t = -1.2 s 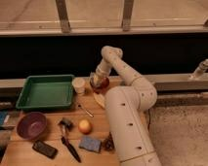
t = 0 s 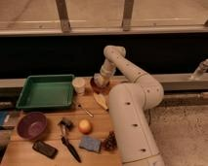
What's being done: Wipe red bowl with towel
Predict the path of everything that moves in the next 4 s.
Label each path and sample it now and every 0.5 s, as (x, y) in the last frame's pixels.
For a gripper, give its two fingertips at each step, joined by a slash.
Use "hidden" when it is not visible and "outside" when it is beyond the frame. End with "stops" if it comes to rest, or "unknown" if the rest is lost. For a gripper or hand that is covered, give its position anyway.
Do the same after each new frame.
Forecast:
blue-gray towel: (99, 81) (98, 80) (97, 81) (97, 82) (98, 81) (99, 81) (101, 80) (100, 80) (95, 79)
robot's right gripper: (101, 86)/(102, 86) (100, 84)/(101, 84) (98, 87)/(99, 86) (100, 86)/(100, 86) (100, 85)/(101, 84) (97, 85)/(98, 85) (103, 86)/(104, 85) (101, 83)/(102, 83) (96, 84)/(97, 84)

